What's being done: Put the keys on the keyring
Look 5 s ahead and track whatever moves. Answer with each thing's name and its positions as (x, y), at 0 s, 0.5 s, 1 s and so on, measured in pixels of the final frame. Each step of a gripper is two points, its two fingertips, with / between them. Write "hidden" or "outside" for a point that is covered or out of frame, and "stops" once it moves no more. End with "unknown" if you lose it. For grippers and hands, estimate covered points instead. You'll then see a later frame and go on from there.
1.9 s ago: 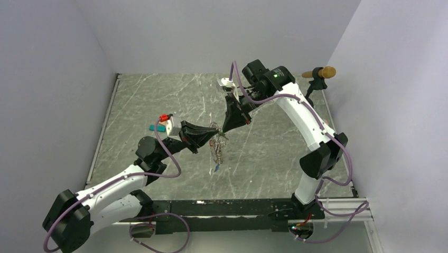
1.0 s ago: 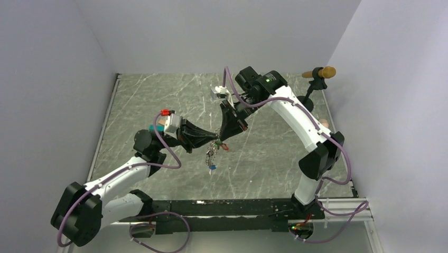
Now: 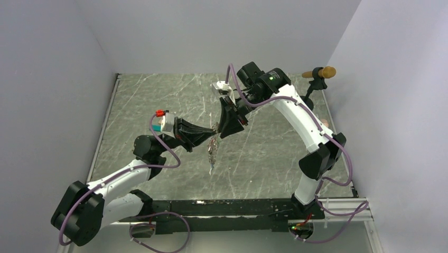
large metal keyring with coloured key tags: (214, 144) (214, 145) (217, 144) (223, 144) (224, 145) (222, 146) (223, 145) (222, 145) (217, 145) stops
robot's left gripper: (215, 131)/(215, 131) (215, 130)/(215, 130) (210, 124)/(214, 136) (217, 128)/(221, 139) (221, 132)/(223, 137) (223, 133)/(223, 133) (220, 137)/(220, 137) (216, 134)/(216, 134) stops

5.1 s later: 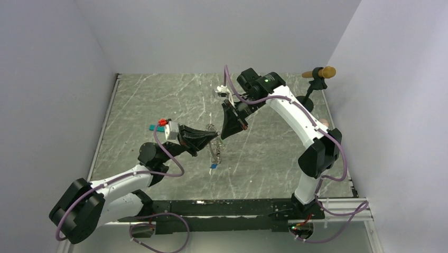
large metal keyring with coloured key tags: (214, 144) (214, 147) (216, 147) (217, 147) (216, 148) (218, 148) (223, 148) stops
robot's left gripper: (217, 133)/(217, 133) (218, 133)/(218, 133) (218, 134)/(218, 134) (218, 134)/(218, 134) (217, 134)/(217, 134) (209, 122)/(215, 137) (219, 133)/(223, 145) (223, 132)/(224, 137) (227, 135)/(227, 135) stops

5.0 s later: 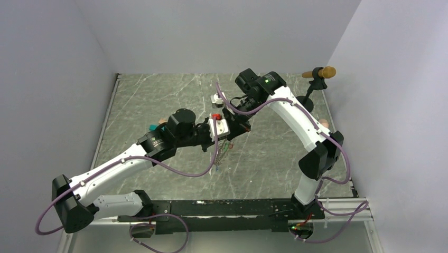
robot's right gripper: (227, 139)/(227, 139) (226, 141)/(224, 137) (231, 133)/(229, 127) (228, 134)/(227, 130) (227, 135)/(225, 131) (224, 135)/(224, 134) (224, 135)/(224, 135) (222, 138)/(222, 138) (227, 140)/(225, 134) (225, 140)/(223, 135) (222, 139)/(222, 139)

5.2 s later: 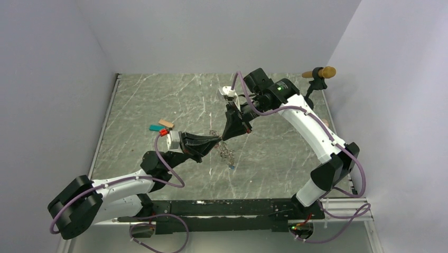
large metal keyring with coloured key tags: (222, 147) (228, 146) (227, 148) (226, 147) (228, 147) (224, 149) (222, 148) (220, 145) (222, 145) (221, 140) (246, 128)
robot's left gripper: (221, 137)/(221, 137) (213, 124)/(221, 143) (226, 135)/(229, 145) (226, 135)/(229, 143) (229, 137)/(230, 138) (225, 138)/(225, 138) (221, 138)/(221, 138) (221, 133)/(221, 133) (221, 132)/(221, 132) (221, 128)/(221, 128) (245, 116)/(245, 116)
robot's right gripper: (222, 139)/(222, 139) (228, 139)/(228, 139) (231, 137)/(231, 137) (231, 138)/(231, 138) (231, 138)/(231, 138) (231, 140)/(230, 135) (230, 140)/(227, 134) (231, 135)/(228, 129) (230, 138)/(227, 132) (246, 131)/(246, 122) (267, 125)/(270, 118)

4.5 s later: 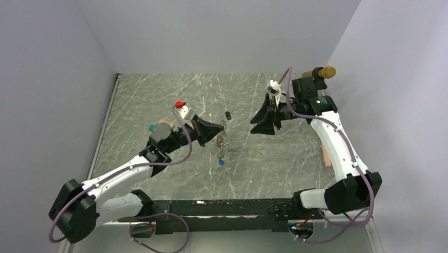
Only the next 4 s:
large metal keyring with coloured key tags: (221, 140) (248, 127) (234, 135) (230, 136) stops
robot's left gripper: (223, 127)/(223, 127) (245, 115)/(245, 115) (219, 137)/(220, 137) (178, 104)/(196, 110) (151, 126)/(172, 134) stops
robot's right gripper: (250, 131)/(250, 122) (268, 126)/(271, 118) (269, 125)/(272, 117) (270, 126)/(274, 117) (276, 130)/(287, 116) (288, 113)/(306, 109) (287, 118)/(304, 116) stops

